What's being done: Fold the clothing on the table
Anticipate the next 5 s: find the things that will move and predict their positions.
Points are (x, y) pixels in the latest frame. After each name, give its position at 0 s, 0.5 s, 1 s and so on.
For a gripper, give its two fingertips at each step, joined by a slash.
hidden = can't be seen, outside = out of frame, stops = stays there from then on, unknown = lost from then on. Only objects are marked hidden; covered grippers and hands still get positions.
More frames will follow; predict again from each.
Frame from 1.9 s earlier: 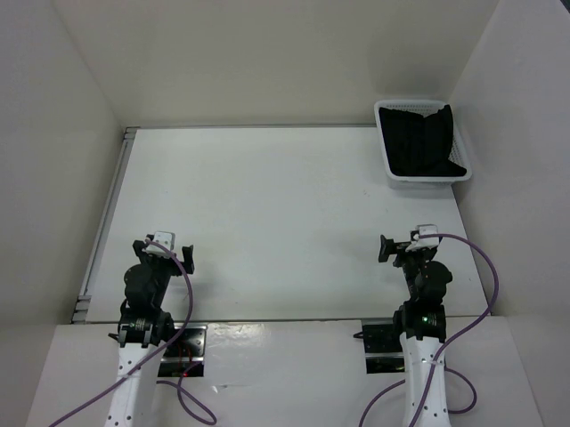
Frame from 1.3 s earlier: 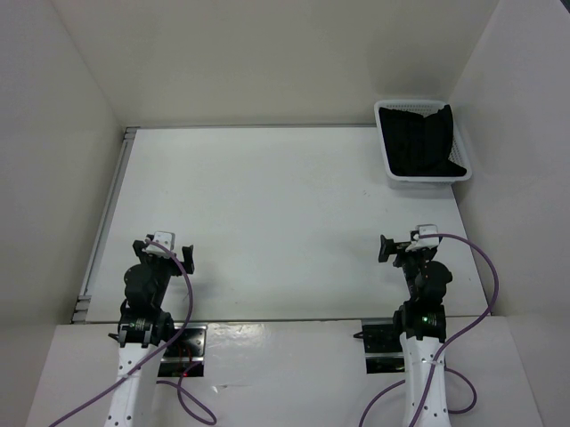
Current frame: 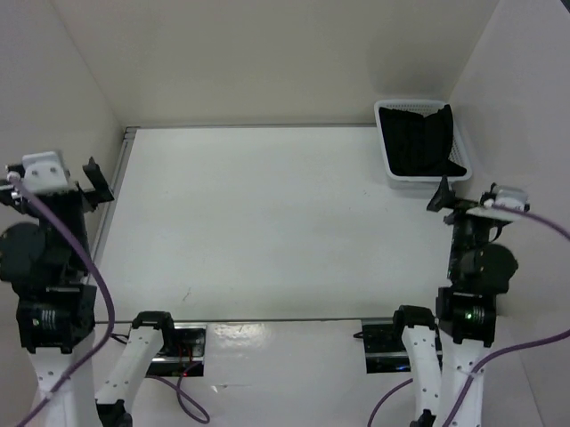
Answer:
black pleated skirt: (419, 142) (419, 142) (419, 142) (419, 142) (419, 142) (418, 146) (411, 176) (400, 216) stops
robot's left gripper: (37, 164)/(94, 156) (86, 204)/(131, 200) (124, 205)/(162, 205) (134, 206)/(170, 207) stops
robot's right gripper: (446, 172)/(492, 180) (435, 172)/(475, 178) (422, 165)/(452, 168) (428, 159)/(454, 162) (428, 158)/(453, 161) (436, 163)/(436, 163) (474, 79)/(474, 79) (370, 106)/(370, 106) (352, 166)/(381, 147) (348, 248)/(365, 225) (354, 247)/(371, 225)

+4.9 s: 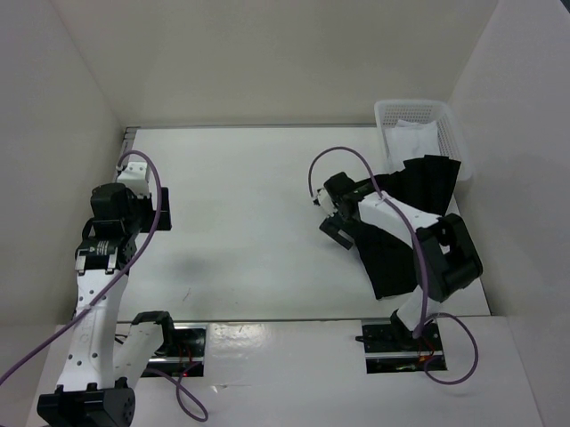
black pleated skirt: (399, 221) (397, 211) (306, 201) (294, 220) (286, 237) (286, 237) (286, 237) (286, 237) (287, 237) (261, 233) (247, 227)
robot's left gripper: (132, 209)/(168, 210) (132, 209)/(168, 210) (132, 209)/(168, 210) (133, 209)/(169, 210) (190, 214)/(214, 228) (212, 208)/(228, 223) (224, 215)/(234, 225) (236, 220)/(244, 230) (241, 226)/(241, 226) (217, 218)/(217, 218) (199, 214)/(199, 214)
robot's right gripper: (350, 243)/(367, 221) (367, 225)/(367, 225) (312, 191)/(313, 190) (319, 219)/(339, 196) (328, 221)/(349, 198) (343, 216)/(368, 195) (344, 220)/(369, 200) (345, 221)/(369, 201) (345, 221)/(370, 200) (325, 248)/(342, 224) (293, 270)/(301, 242)

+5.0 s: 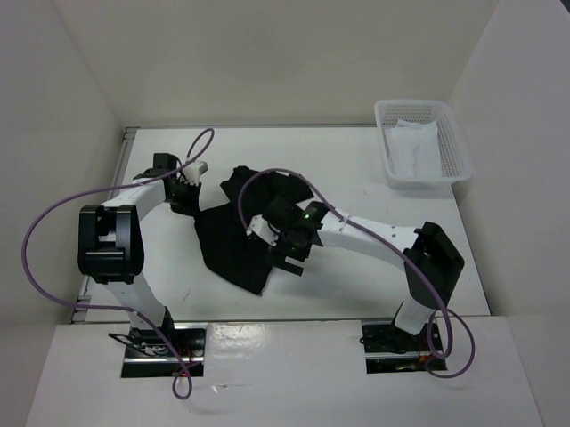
black pleated skirt: (247, 227) (242, 225) (241, 225) (240, 225) (239, 225) (239, 226) (244, 211) (248, 198) stops
robot's left gripper: (199, 214)/(199, 214) (194, 218)/(194, 218) (191, 220)/(191, 220) (187, 219)/(187, 219) (188, 222)/(188, 222) (188, 224)/(188, 224) (195, 224)/(195, 224) (203, 225)/(203, 225) stops
robot's right gripper: (293, 270)/(301, 242) (261, 279)/(265, 247) (265, 262)/(279, 242) (266, 289)/(277, 273) (257, 279)/(269, 267) (256, 271)/(256, 271) (295, 220)/(295, 220) (302, 217)/(321, 207) (304, 218)/(322, 209) (298, 226)/(315, 217) (302, 231)/(315, 224)

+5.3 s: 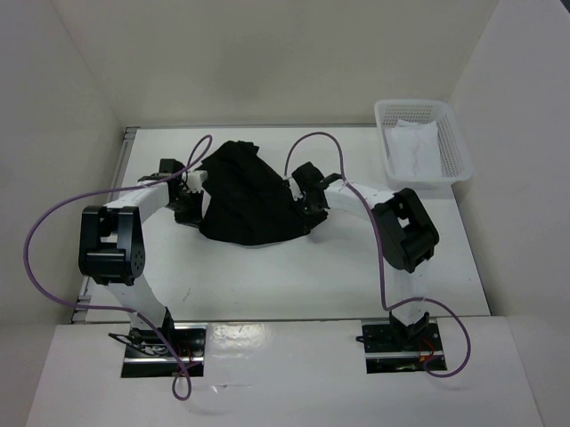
black pleated skirt: (249, 198) (256, 196) (263, 193) (266, 197) (261, 223) (264, 180) (254, 178) (253, 210) (255, 226) (250, 242) (249, 242)
robot's left gripper: (204, 227)/(204, 227) (204, 219)/(204, 219) (197, 179)/(197, 179) (176, 168)/(176, 168) (189, 173)/(189, 173) (195, 122)/(195, 122) (188, 146)/(188, 146) (190, 223)/(190, 223) (189, 232)/(190, 233) (175, 228)/(182, 237) (166, 206)/(193, 226)
robot's right gripper: (302, 231)/(311, 227) (304, 228)/(304, 228) (317, 174)/(317, 174) (342, 162)/(342, 162) (334, 165)/(334, 165) (329, 125)/(329, 125) (333, 139)/(333, 139) (318, 227)/(318, 227) (313, 260)/(313, 260) (320, 287)/(324, 262) (307, 254)/(320, 227)

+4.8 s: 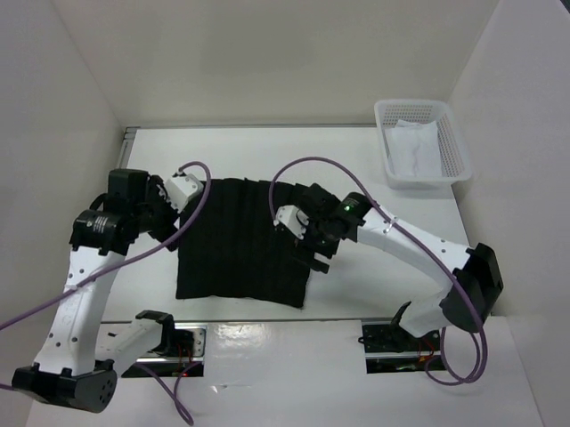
black pleated skirt: (249, 242) (249, 242) (248, 241) (252, 235) (265, 212) (263, 196) (260, 187) stops
robot's left gripper: (163, 209)/(188, 233) (159, 205)/(190, 214) (148, 216)/(180, 218) (145, 214)/(177, 215) (147, 216)/(178, 217) (146, 215)/(177, 216) (146, 215)/(177, 215) (162, 216)/(188, 218) (192, 239)/(204, 240) (199, 241)/(209, 242) (203, 239)/(208, 239)
robot's right gripper: (314, 268)/(324, 240) (291, 244)/(305, 220) (264, 237)/(279, 215) (256, 255)/(269, 232) (274, 228)/(289, 206) (279, 210)/(294, 188) (272, 202)/(289, 182) (276, 179)/(299, 158) (316, 202)/(341, 182) stops

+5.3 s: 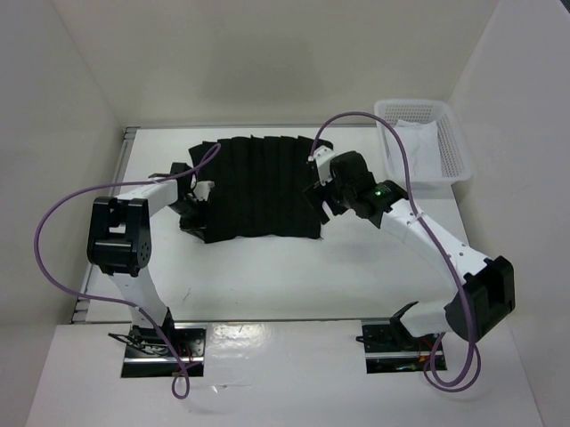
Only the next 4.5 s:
robot's right gripper: (317, 210)/(341, 191) (317, 239)/(338, 224) (319, 237)/(328, 232) (314, 238)/(322, 233) (314, 235)/(322, 230) (317, 230)/(326, 227) (315, 230)/(326, 226) (315, 229)/(326, 226) (316, 228)/(318, 227) (318, 225)/(318, 225)

